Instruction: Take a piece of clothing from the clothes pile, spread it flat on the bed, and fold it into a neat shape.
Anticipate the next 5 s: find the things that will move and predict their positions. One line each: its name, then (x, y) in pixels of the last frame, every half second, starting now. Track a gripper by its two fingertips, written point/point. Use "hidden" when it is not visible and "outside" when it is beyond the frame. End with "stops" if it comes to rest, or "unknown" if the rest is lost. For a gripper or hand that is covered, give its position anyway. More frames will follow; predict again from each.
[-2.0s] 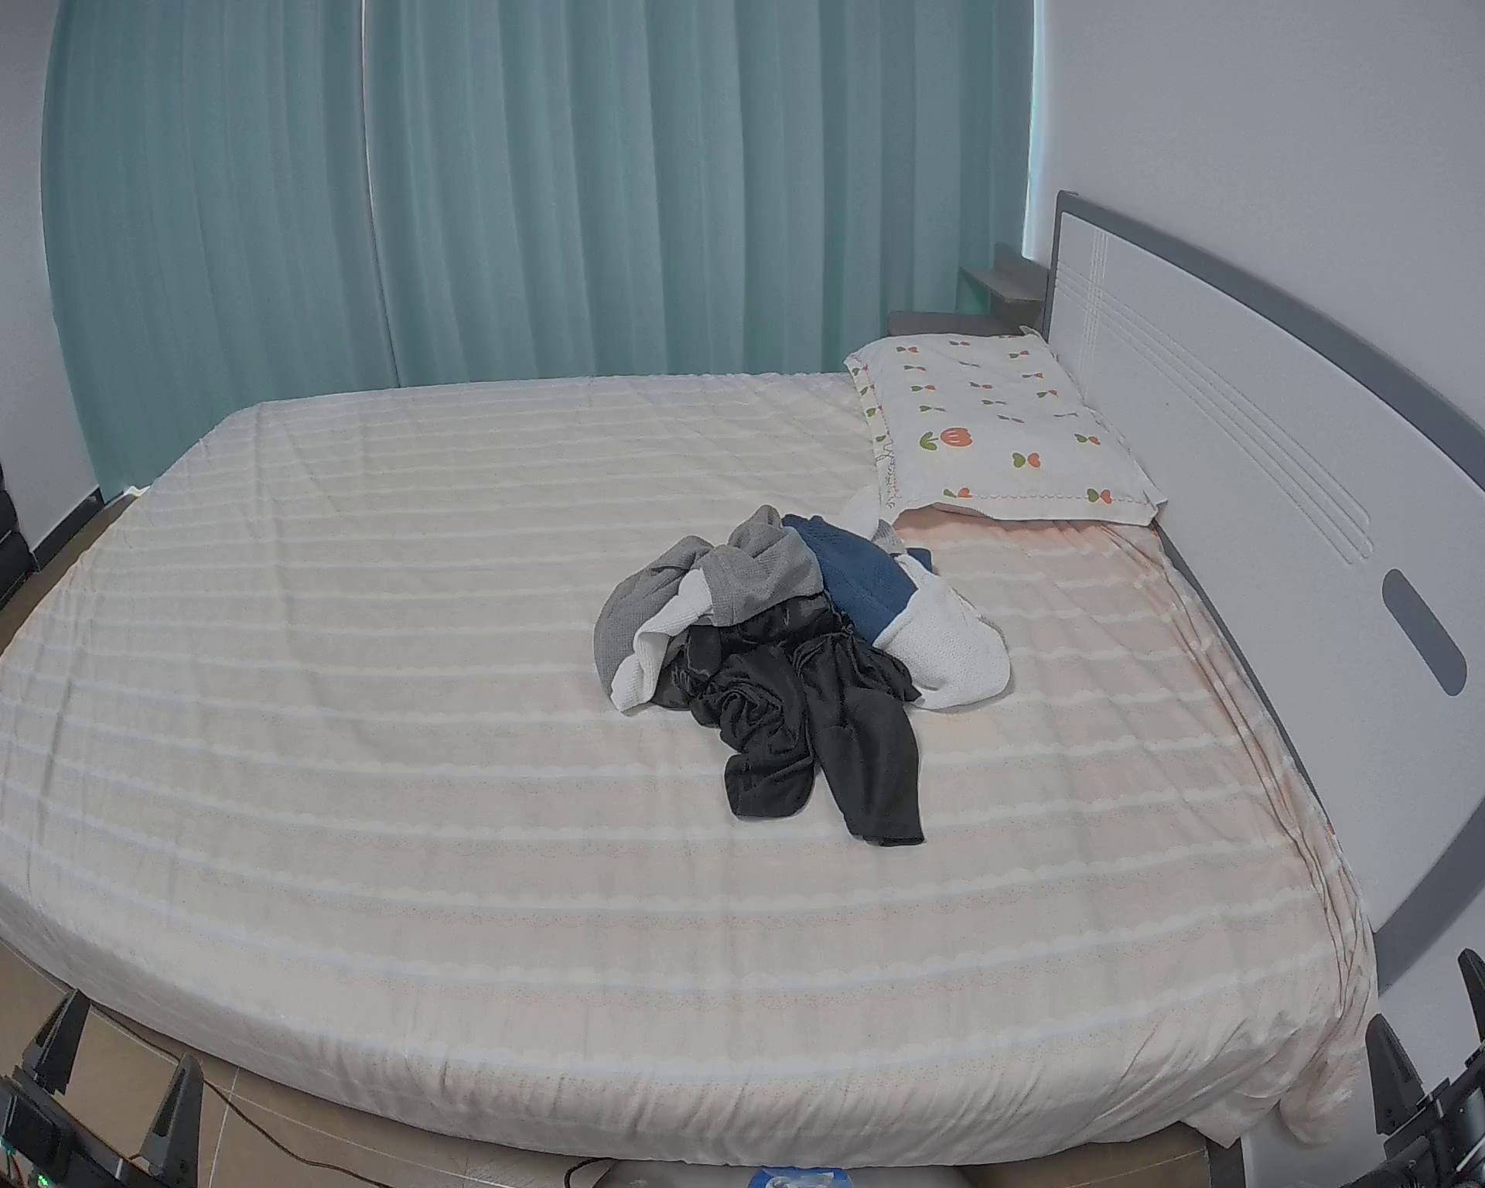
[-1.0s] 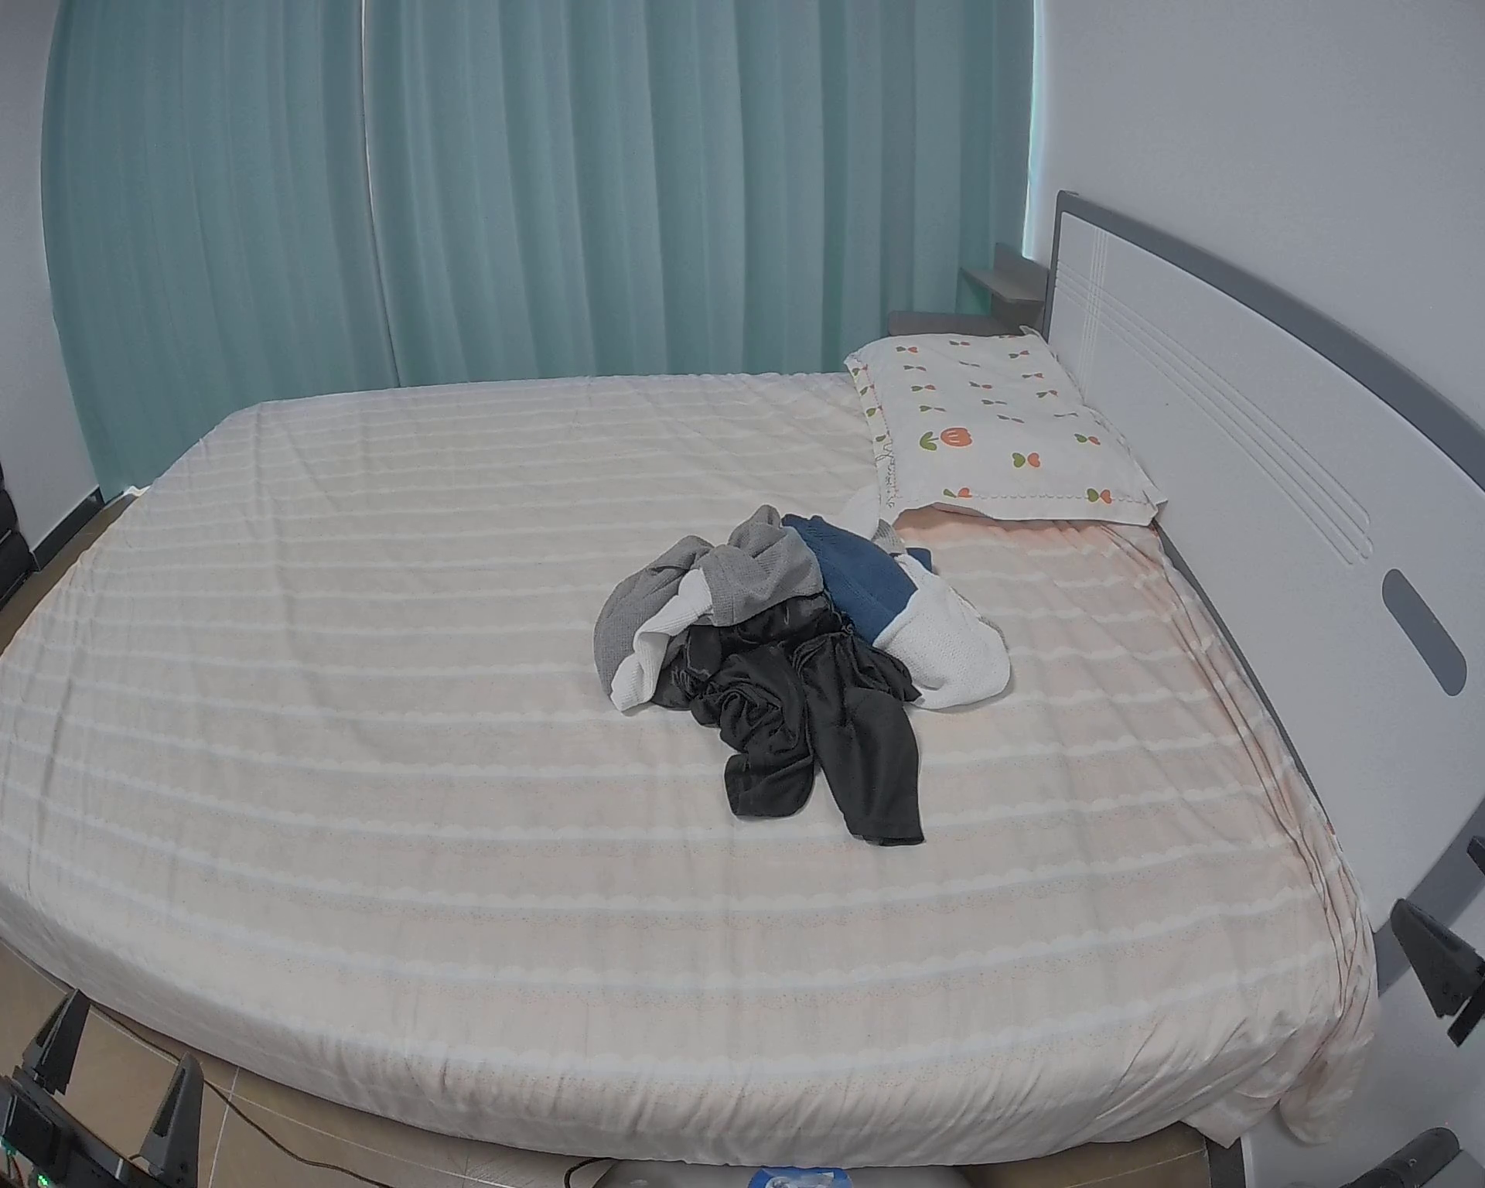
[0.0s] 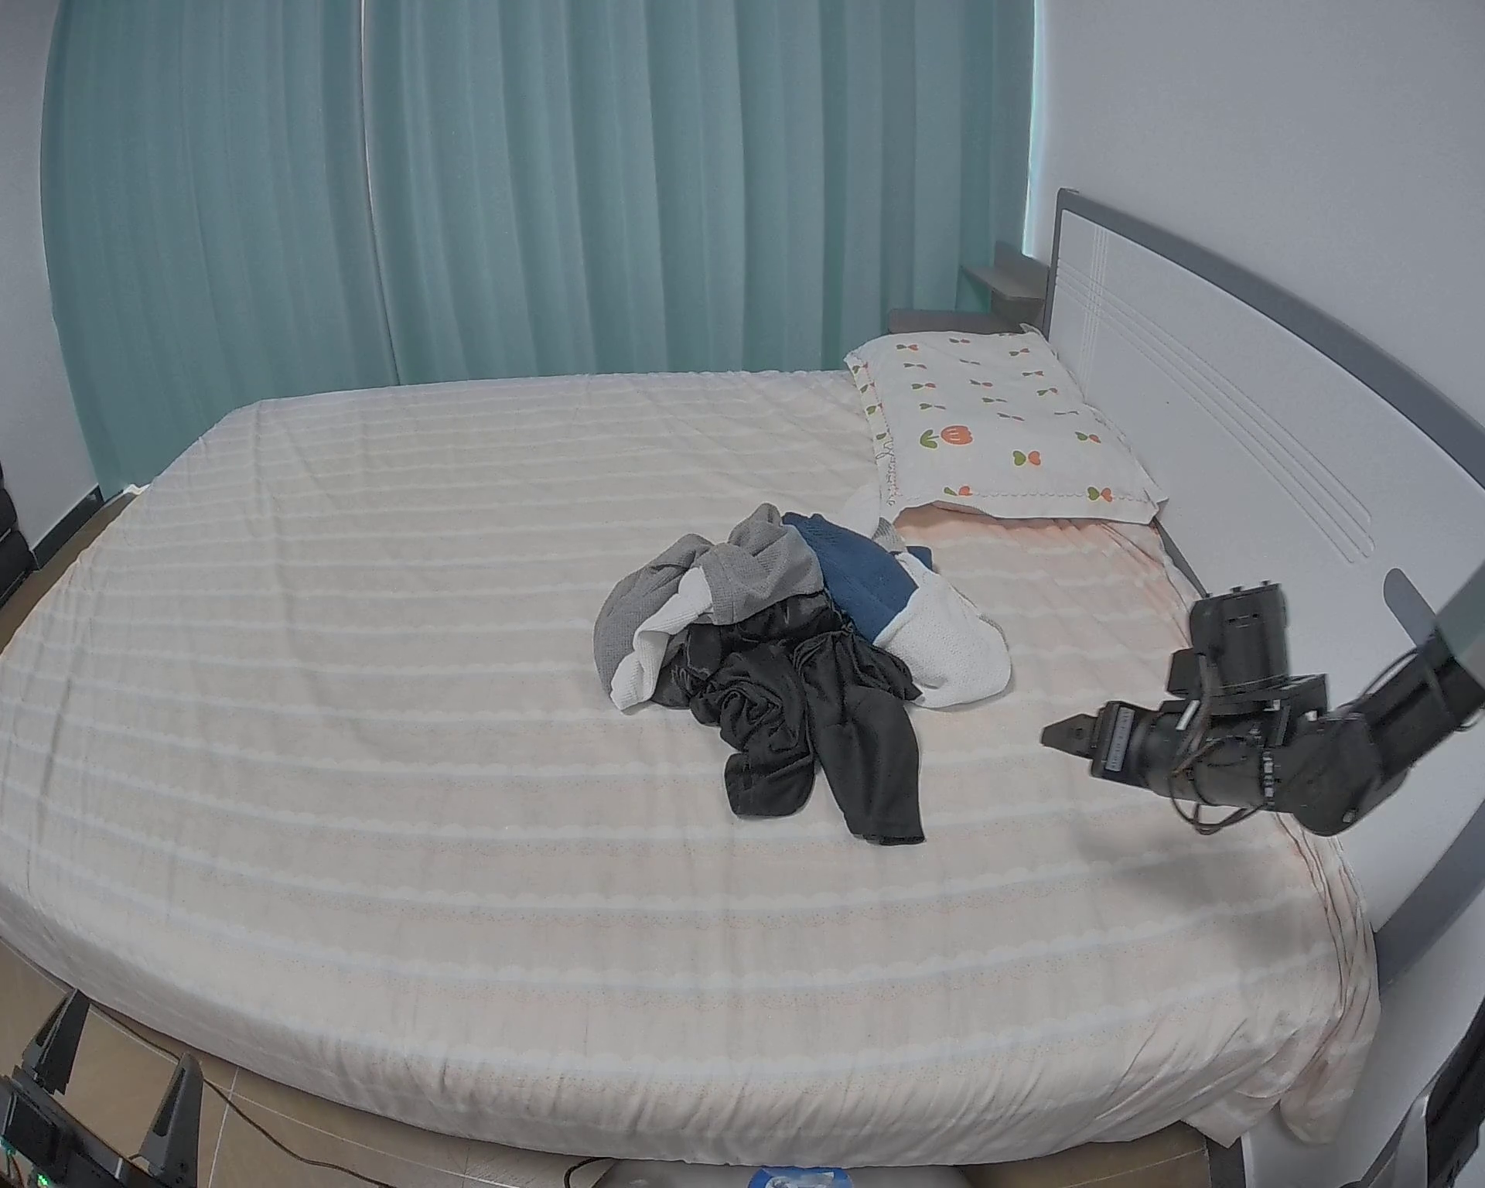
black T-shirt: (812, 722) (812, 722) (812, 722) (819, 733) (838, 762) (856, 791) (871, 806) (884, 811) (898, 816) (896, 789) (904, 750)
robot's left gripper: (82, 993)/(188, 1056) (82, 993)/(188, 1056) (82, 993)/(188, 1056) (82, 993)/(188, 1056) (82, 993)/(188, 1056) (80, 990)/(190, 1058) (13, 885)/(109, 970) (174, 764)/(288, 841) (506, 839)/(642, 895) (639, 863)/(771, 893) (694, 843)/(818, 859)
robot's right gripper: (1048, 732)/(1140, 757) (898, 777)/(990, 797) (863, 792)/(953, 804) (880, 808)/(904, 811) (918, 813)/(924, 814) (976, 788)/(982, 788) (1040, 769)/(1045, 769) (1086, 756)/(1089, 756) (1083, 772)/(1085, 771) (1026, 633)/(1028, 633) (1025, 548)/(1028, 549)

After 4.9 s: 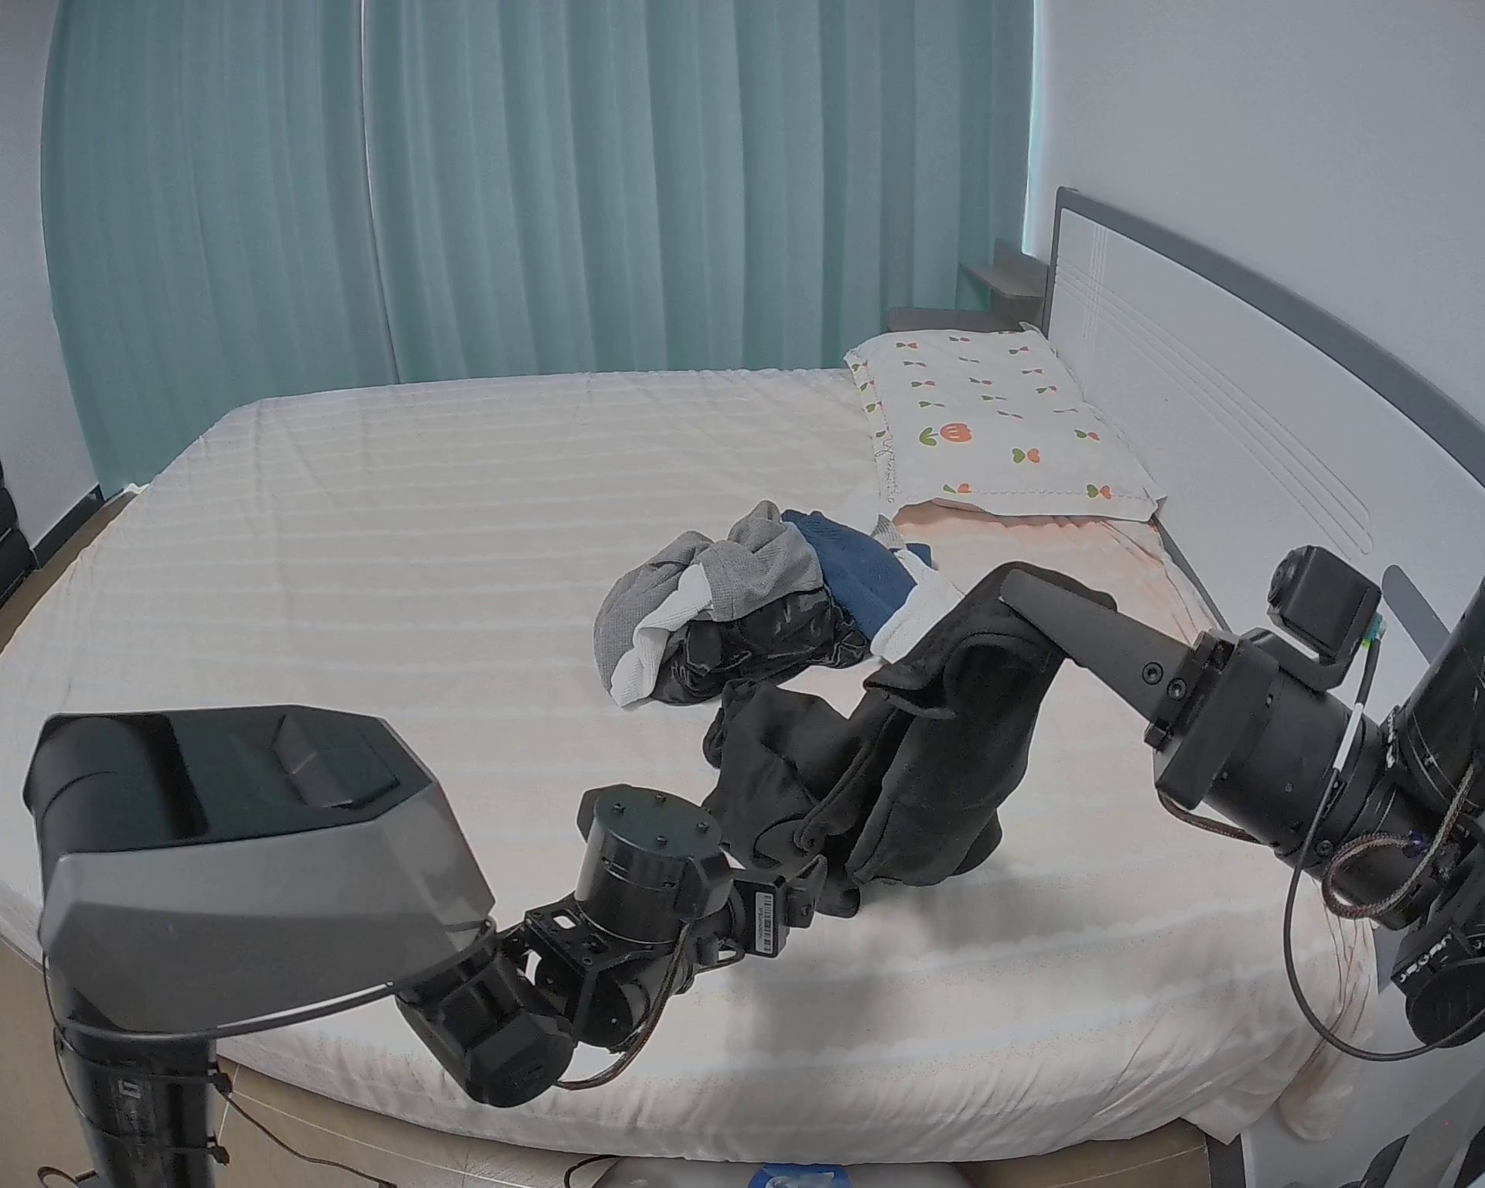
black T-shirt: (891, 761) (957, 708) (975, 698) (955, 720) (928, 755) (892, 829) (859, 861) (840, 866) (831, 863) (823, 855) (821, 849)
robot's left gripper: (688, 843)/(814, 860) (682, 810)/(803, 816) (620, 807)/(735, 807) (625, 826)/(740, 829) (710, 856)/(717, 856) (672, 834)/(680, 833) (585, 825)/(592, 822) (560, 868)/(568, 866) (556, 878)/(564, 877) (561, 856)/(568, 854) (538, 830)/(545, 827)
robot's right gripper: (1025, 569)/(1028, 570) (1081, 400)/(1081, 404) (1134, 340)/(1135, 346) (1076, 396)/(1076, 401) (1053, 435)/(1054, 440) (1068, 588)/(1071, 591) (1063, 627)/(1067, 629) (1089, 660)/(1093, 663) (1078, 694)/(1082, 696) stops

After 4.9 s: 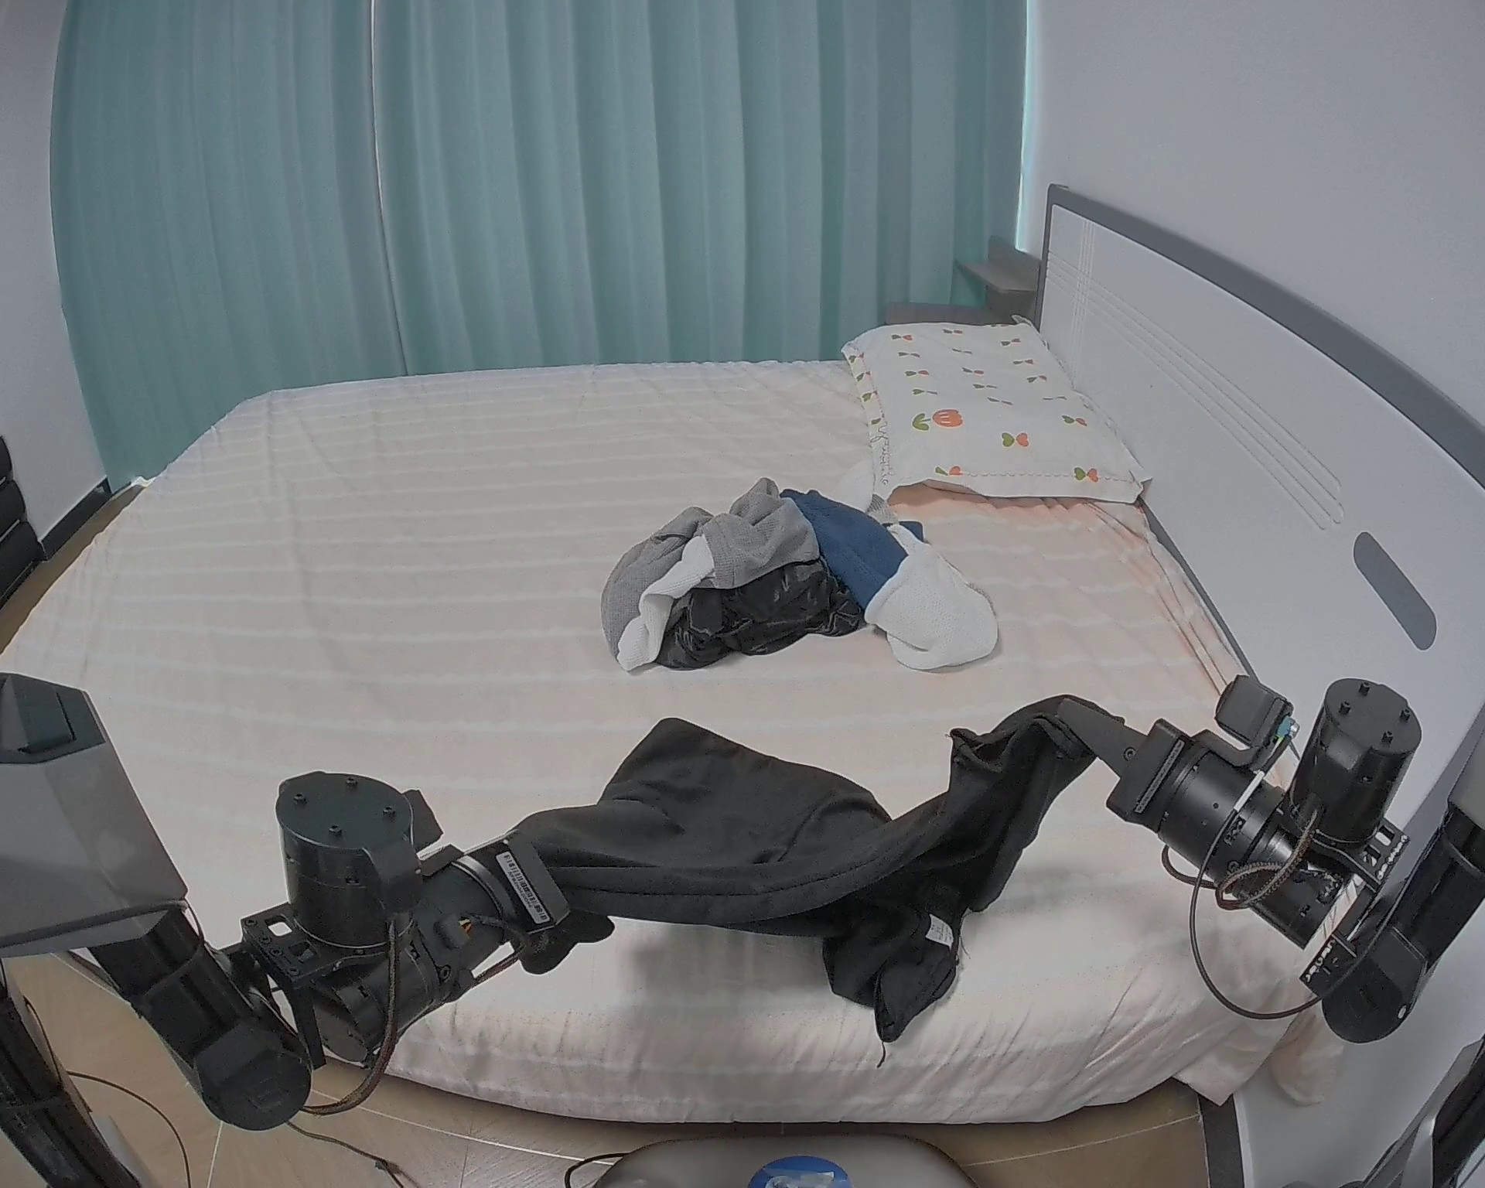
black T-shirt: (817, 849) (838, 849) (869, 849) (892, 850) (886, 856) (880, 861) (880, 866) (873, 853) (928, 794) (863, 654) (849, 640)
robot's left gripper: (544, 837)/(551, 834) (525, 812)/(532, 809) (505, 774)/(512, 770) (497, 757)/(504, 752) (469, 735)/(476, 730) (452, 782)/(459, 777) (463, 799)/(470, 795) (469, 804)/(476, 799) (455, 791)/(463, 787) (405, 628)/(412, 621) (447, 561)/(453, 554)
robot's right gripper: (1071, 701)/(1075, 703) (1089, 677)/(1094, 680) (1098, 639)/(1103, 642) (1101, 622)/(1106, 625) (1111, 616)/(1115, 619) (1098, 627)/(1103, 630) (1091, 638)/(1095, 642) (1079, 657)/(1084, 660) (1192, 532)/(1195, 535) (1309, 224)/(1311, 231) (1226, 230)/(1230, 236)

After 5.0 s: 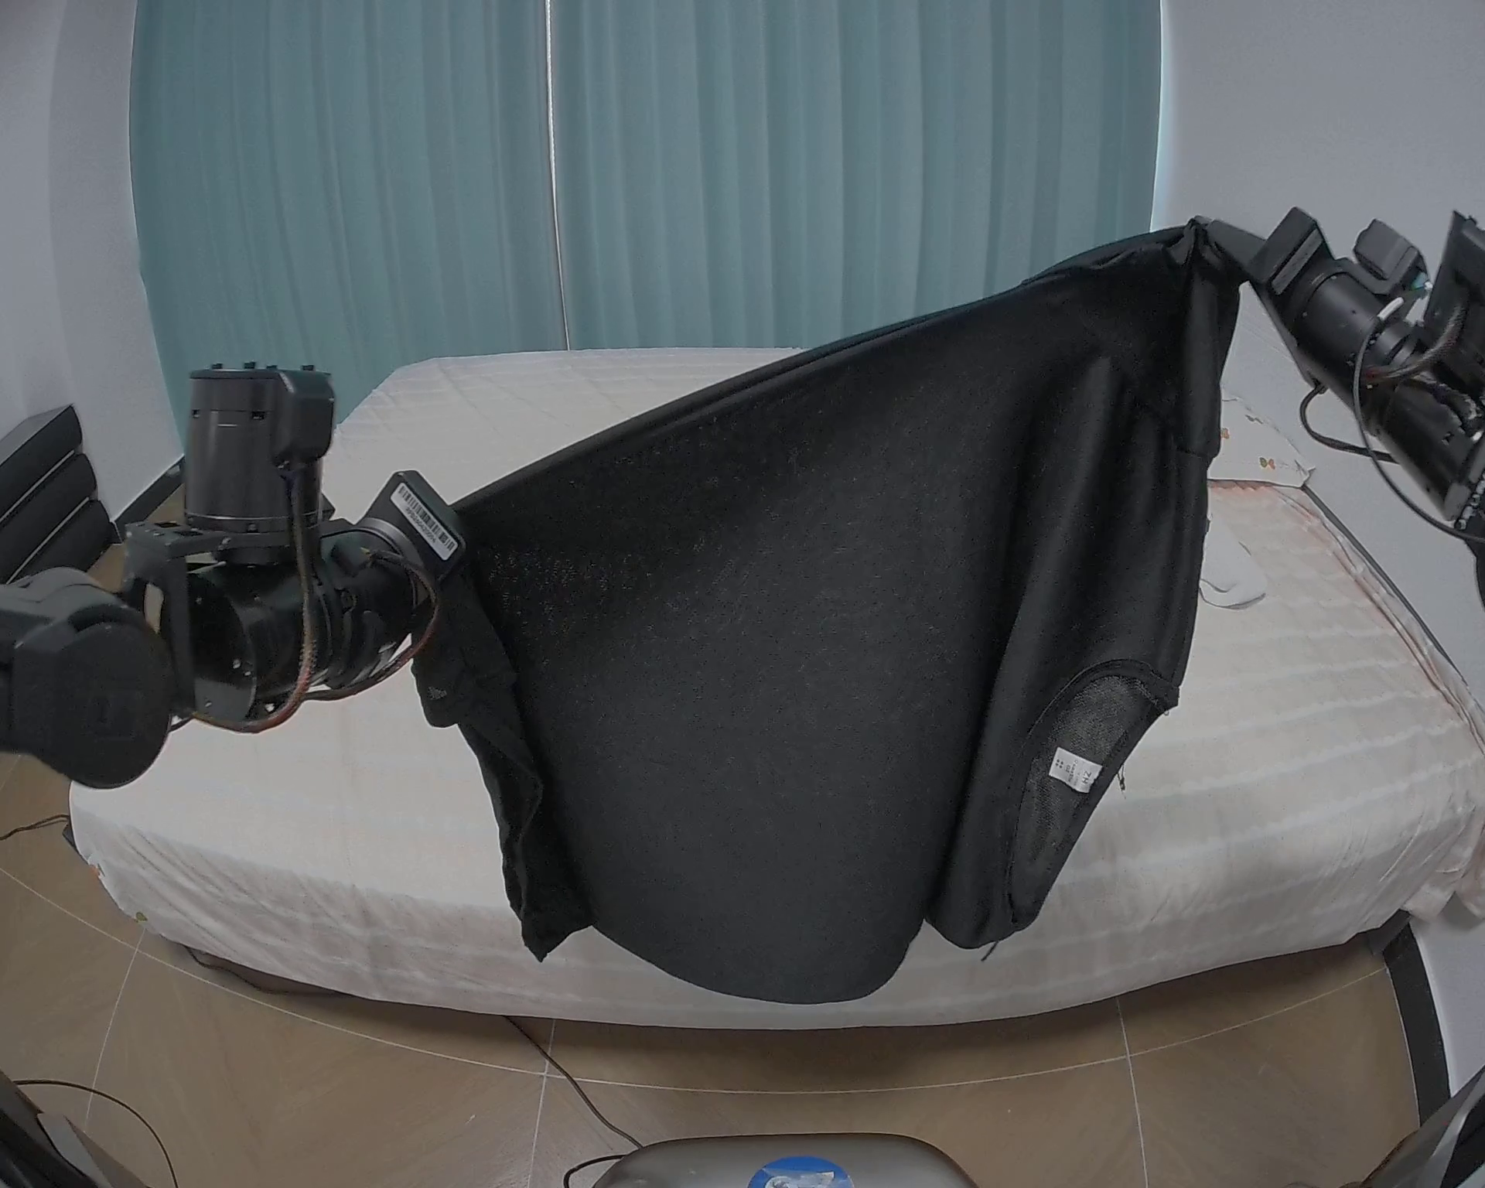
black T-shirt: (849, 640) (823, 736) (796, 831) (787, 882) (775, 893) stops
robot's left gripper: (447, 561)/(453, 554) (521, 617)/(527, 611) (561, 684)/(566, 678) (557, 742)/(600, 687) (491, 732)/(559, 664) (491, 726)/(548, 650) (479, 668)/(522, 581) (478, 738)/(528, 654) (475, 826)/(527, 739) (483, 912)/(539, 826) (487, 925)/(545, 841)
robot's right gripper: (1226, 230)/(1230, 236) (1108, 369)/(1113, 374) (1039, 495)/(1044, 498) (977, 568)/(1050, 607) (1020, 594)/(1096, 627) (1019, 648)/(1086, 687) (1017, 718)/(1072, 765) (1040, 752)/(1087, 807) (1042, 783)/(1089, 838) (1029, 851)/(1091, 895) (1028, 906)/(1097, 940)

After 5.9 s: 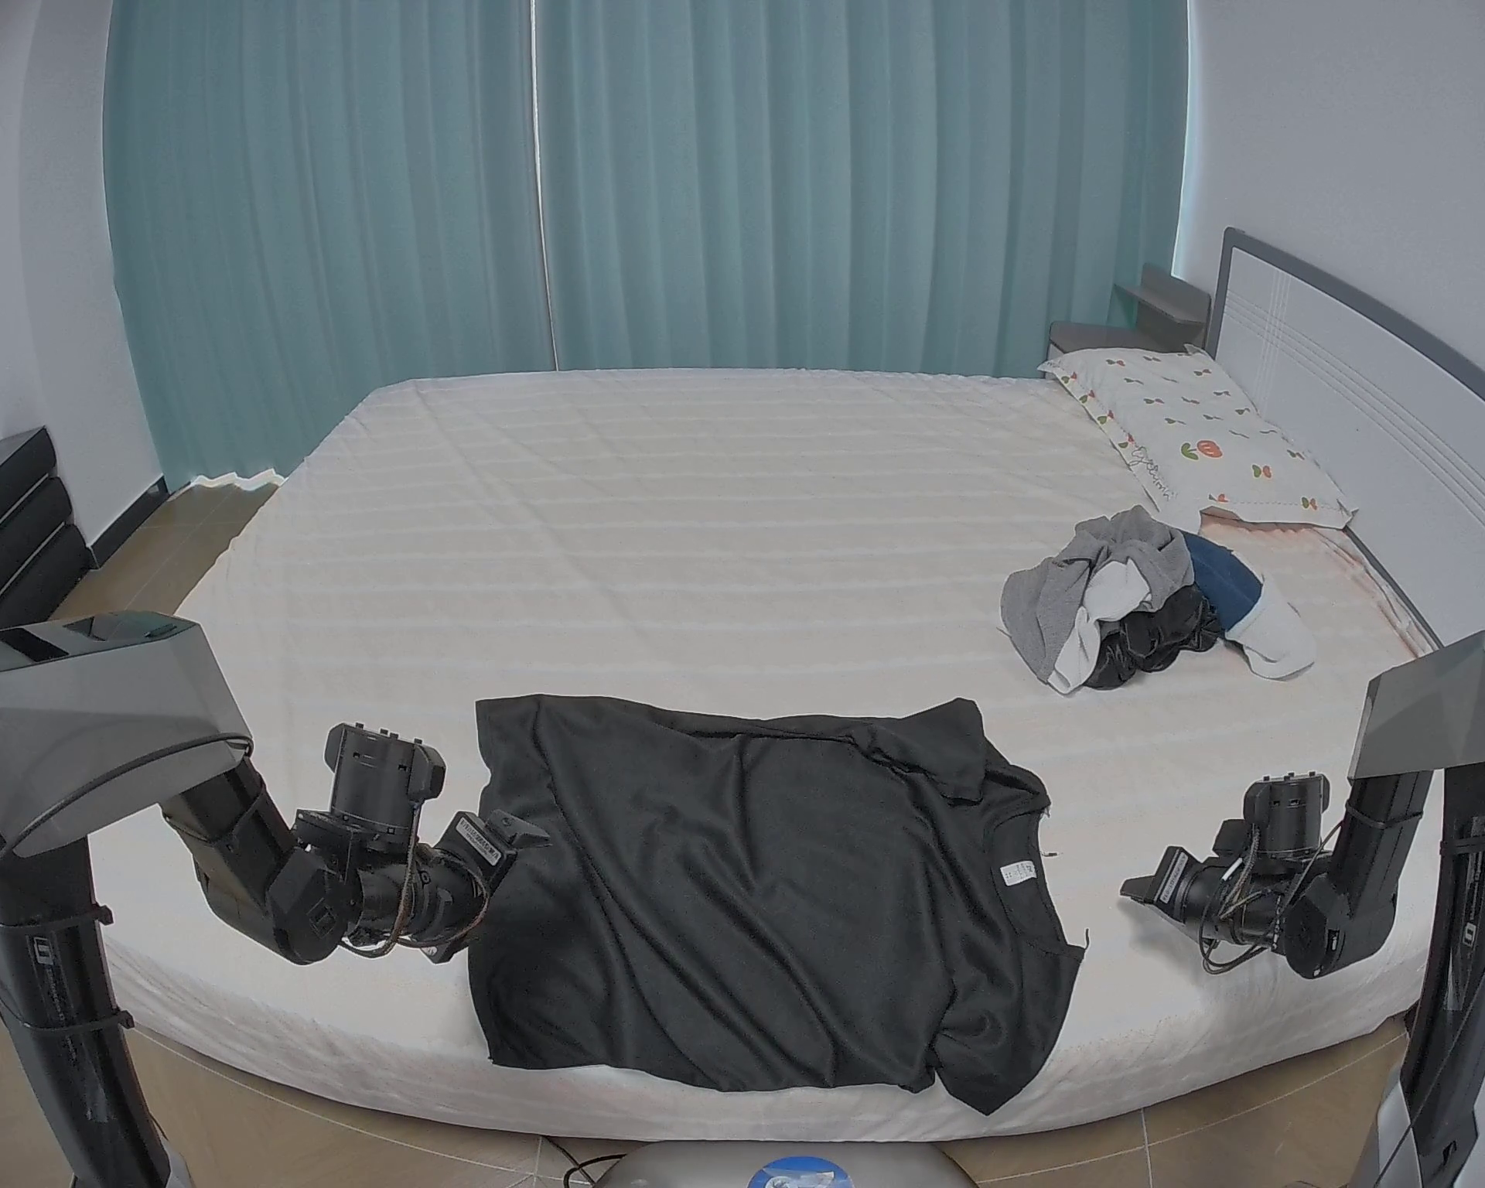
black T-shirt: (766, 896) (766, 896) (768, 895) (781, 890) (799, 881) (812, 872) (812, 872) (812, 872) (812, 872) (801, 870) (781, 871)
robot's left gripper: (487, 924)/(545, 839) (487, 924)/(545, 838) (487, 924)/(545, 838) (485, 920)/(542, 835) (472, 922)/(533, 841) (472, 934)/(544, 865) (495, 950)/(579, 892) (484, 965)/(573, 917) (517, 936)/(522, 932) (461, 884)/(465, 880) (418, 847)/(421, 843)
robot's right gripper: (1128, 880)/(1136, 886) (1033, 896)/(1099, 928) (1061, 936)/(1065, 938) (1132, 898)/(1136, 900) (1181, 847)/(1185, 849) (1200, 812)/(1203, 814) (1193, 822)/(1196, 824) (1164, 802)/(1213, 846) (1161, 803)/(1211, 846) (1135, 811)/(1189, 850) (1087, 867)/(1148, 899)

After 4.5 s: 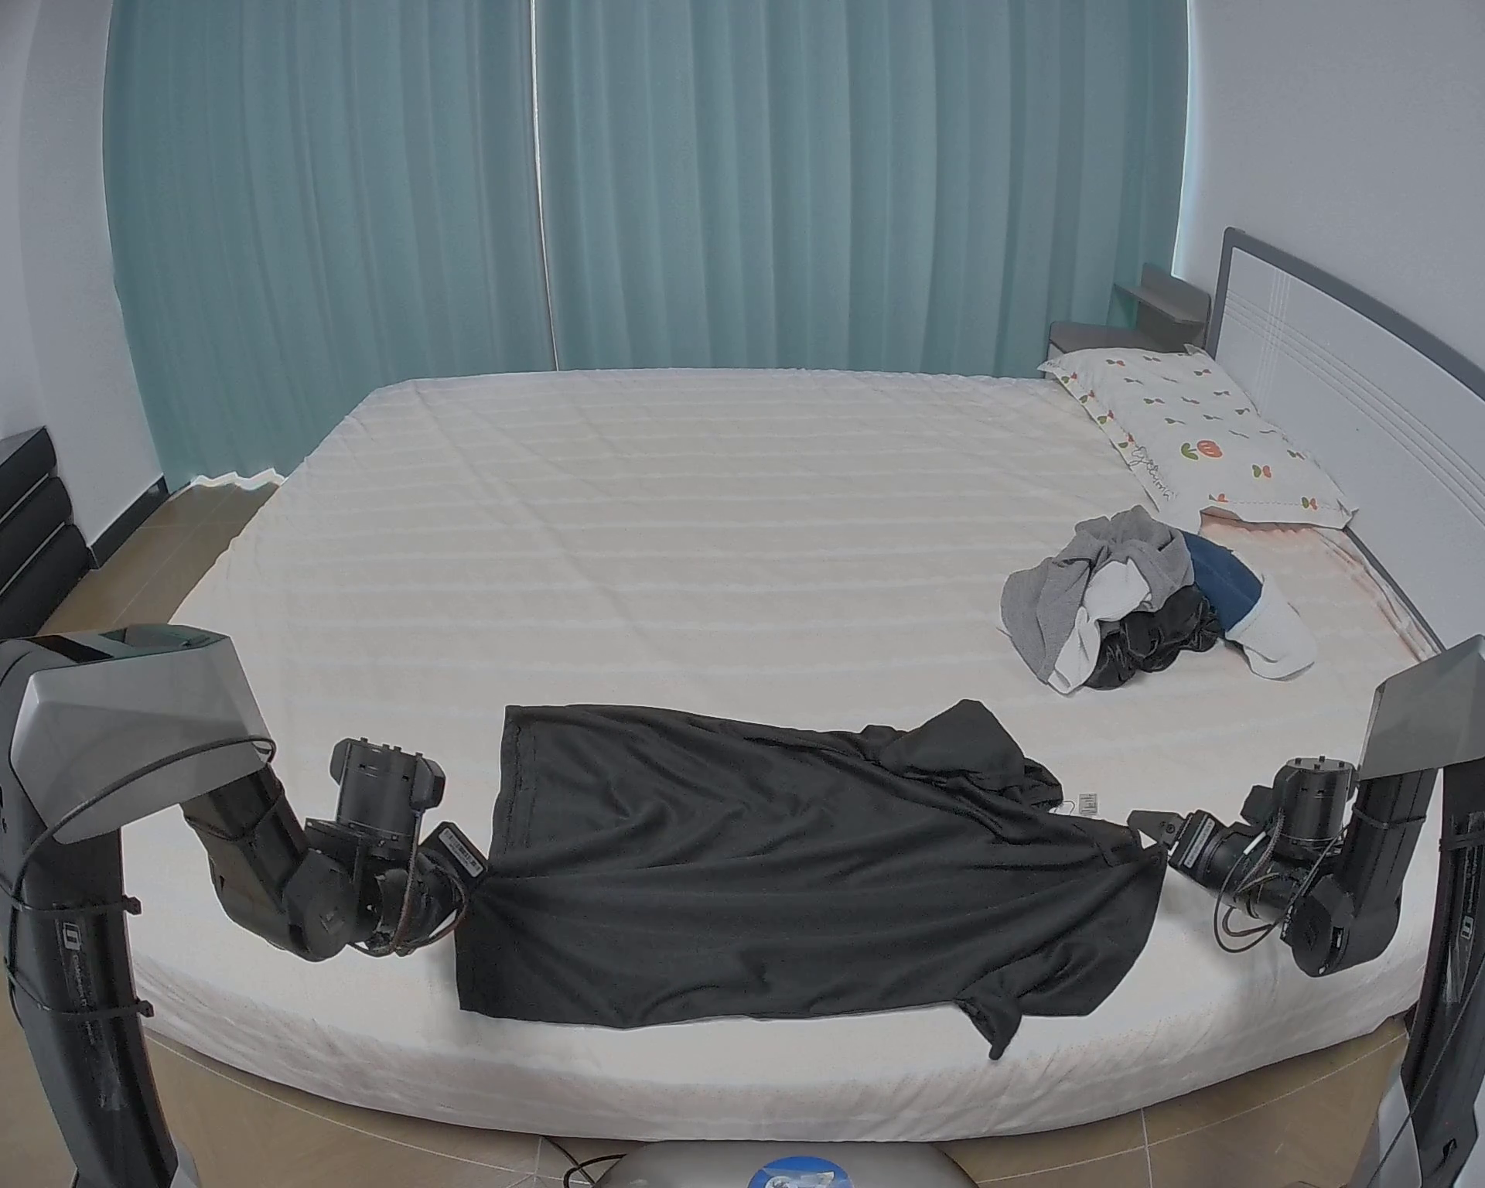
black T-shirt: (801, 870) (781, 871) (780, 864) (782, 844) (775, 826) (775, 828) (775, 828) (781, 832) (788, 837) stops
robot's left gripper: (461, 884)/(465, 880) (418, 847)/(421, 843) (419, 852)/(422, 847) (424, 817)/(426, 812) (429, 822)/(431, 817) (432, 827)/(434, 822) (433, 830)/(435, 825) (434, 831)/(437, 826) (434, 833)/(437, 829) (416, 869)/(456, 803) (418, 894)/(484, 836)
robot's right gripper: (1135, 811)/(1189, 850) (1087, 867)/(1148, 899) (1079, 889)/(1096, 897) (1105, 776)/(1109, 778) (1084, 746)/(1090, 749) (1070, 777)/(1129, 816) (1017, 876)/(1080, 906) (1038, 908)/(1043, 910) (1082, 949)/(1086, 950) (1091, 961)/(1095, 961) (1088, 964)/(1091, 964)

